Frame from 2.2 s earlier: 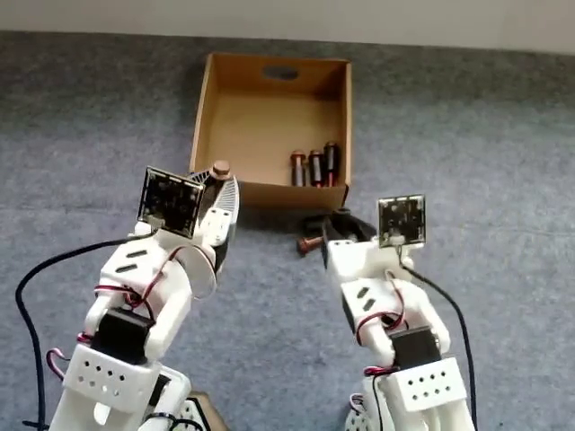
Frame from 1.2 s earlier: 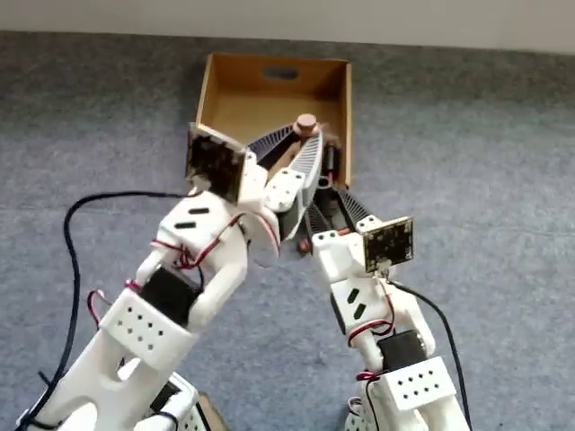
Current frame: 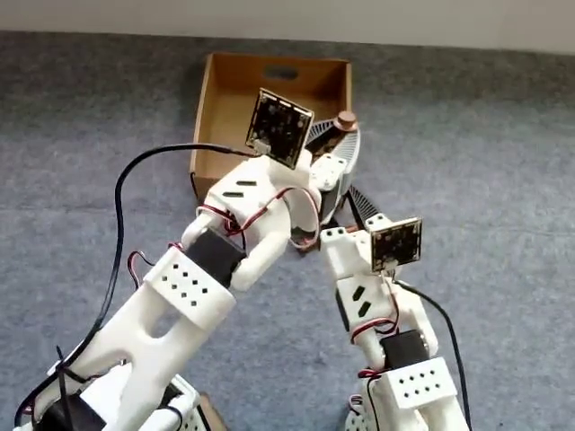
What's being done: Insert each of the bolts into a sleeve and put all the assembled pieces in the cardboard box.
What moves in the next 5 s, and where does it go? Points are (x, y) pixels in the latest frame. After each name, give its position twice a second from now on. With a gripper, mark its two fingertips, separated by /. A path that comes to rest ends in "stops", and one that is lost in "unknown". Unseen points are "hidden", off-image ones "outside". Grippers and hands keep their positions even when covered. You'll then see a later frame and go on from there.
copper bolt: (340, 138) (331, 166) (328, 186) (335, 197) (332, 182) (323, 149) (306, 144) (288, 146) (279, 152) (278, 160) (274, 164)
black sleeve: hidden hidden hidden (339, 201) (333, 181) (323, 148) (306, 143) (288, 143) (279, 150) hidden hidden
left gripper: (334, 124)/(356, 129) (323, 151)/(344, 157) (287, 170)/(307, 176) (215, 174)/(233, 179) (168, 201)/(186, 204) (139, 242)/(155, 243) (132, 250)/(148, 250) stops
right gripper: (324, 187)/(346, 183) (319, 190)/(341, 186) (319, 192)/(341, 188) (325, 194)/(348, 190) (322, 177)/(344, 173) (312, 146)/(334, 143) (296, 143)/(317, 140) (279, 147)/(298, 143) (270, 154)/(288, 149) (268, 160)/(287, 156) (265, 164)/(284, 159)

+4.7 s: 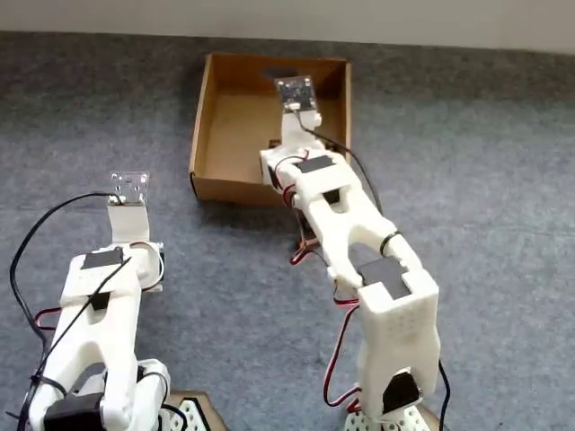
copper bolt: (325, 240) (325, 240) (325, 240) (325, 240) (325, 240) (325, 240) (325, 240) (325, 240) hidden hidden (320, 258)
right gripper: (269, 163)/(287, 158) (263, 165)/(282, 160) (261, 166)/(283, 160) (259, 166)/(286, 160) (313, 150)/(340, 146) (334, 166)/(360, 163) (324, 197)/(349, 192) (308, 222)/(332, 215) (292, 239)/(315, 230) (283, 252)/(303, 239) (283, 255)/(302, 239)

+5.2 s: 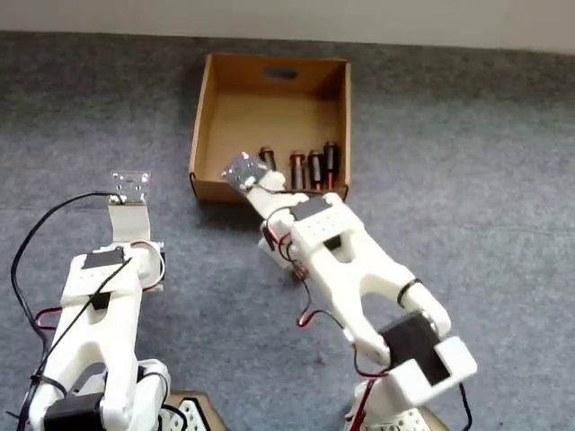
copper bolt: (320, 258) (319, 259) (319, 259) (325, 255) (331, 251) (332, 252) hidden (331, 251) stops
black sleeve: hidden hidden hidden hidden hidden hidden (311, 252) (378, 258) (397, 254) stops
left gripper: (131, 250)/(147, 250) (131, 250)/(147, 250) (131, 250)/(147, 250) (131, 250)/(147, 250) (131, 250)/(147, 250) (131, 250)/(147, 250) (131, 250)/(147, 250) (160, 246)/(176, 248) (243, 230)/(258, 238) (292, 238)/(310, 253) (314, 249)/(327, 263)
right gripper: (285, 253)/(304, 236) (287, 255)/(306, 239) (279, 233)/(301, 220) (280, 260)/(301, 244) (280, 286)/(301, 268) (286, 284)/(301, 271) (304, 257)/(320, 246) (368, 257)/(388, 255) (386, 252)/(408, 254) stops

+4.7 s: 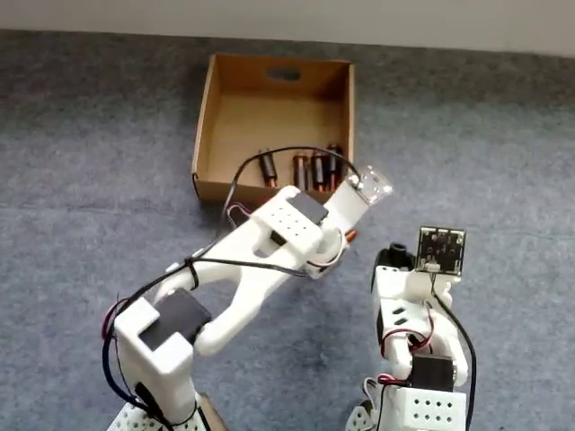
copper bolt: (331, 251) (331, 251) (270, 262) (239, 279) (234, 288) (235, 290) (234, 291) (234, 283) (234, 278) stops
left gripper: (310, 246)/(328, 264) (316, 251)/(327, 263) (260, 259)/(269, 270) (225, 276)/(232, 288) (212, 287)/(220, 301) (206, 292)/(214, 306) (205, 290)/(222, 336) (201, 272)/(219, 308) (208, 267)/(226, 301) (213, 274)/(231, 312) (205, 272)/(222, 308)

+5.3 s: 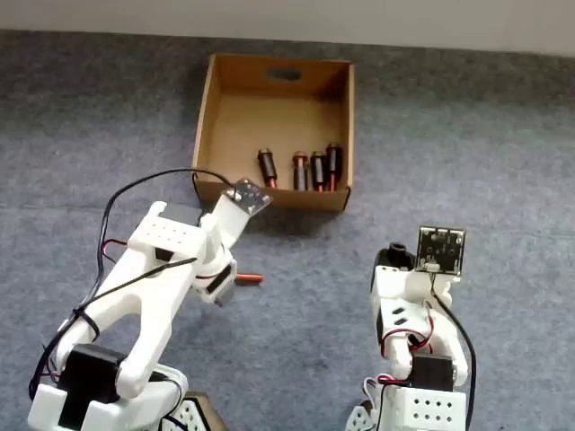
copper bolt: (234, 278) (234, 275) (236, 265) (238, 256) (239, 253) (238, 258) (237, 258) (237, 258) (235, 264) (234, 266) (238, 258)
left gripper: (206, 273)/(223, 304) (203, 281)/(223, 313) (210, 266)/(228, 290) (217, 250)/(233, 266) (221, 250)/(241, 260) (220, 273)/(253, 281) (220, 263)/(255, 268) (222, 258)/(255, 262) (220, 259)/(249, 262) (215, 260)/(243, 263) (210, 254)/(234, 255)

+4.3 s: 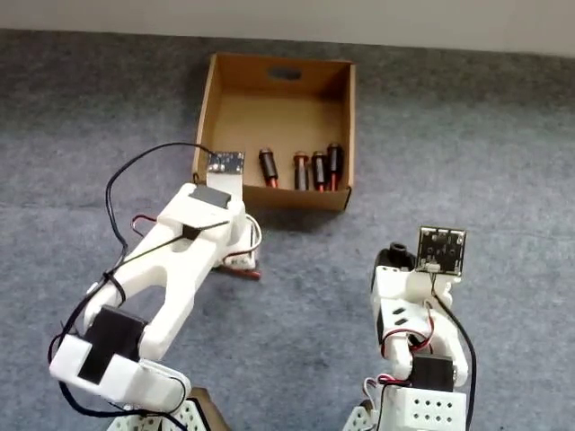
copper bolt: (233, 269) (236, 261) (240, 253) (241, 249) (240, 253) (238, 256) (238, 257) (221, 265) (210, 269) stops
left gripper: (217, 262)/(247, 266) (212, 256)/(238, 258) (206, 250)/(229, 250) (207, 248)/(232, 247) (210, 251)/(244, 249) (212, 254)/(257, 250) (210, 260)/(255, 254) (209, 254)/(229, 251) (200, 260)/(220, 261) (200, 254)/(220, 252) (197, 248)/(217, 245)

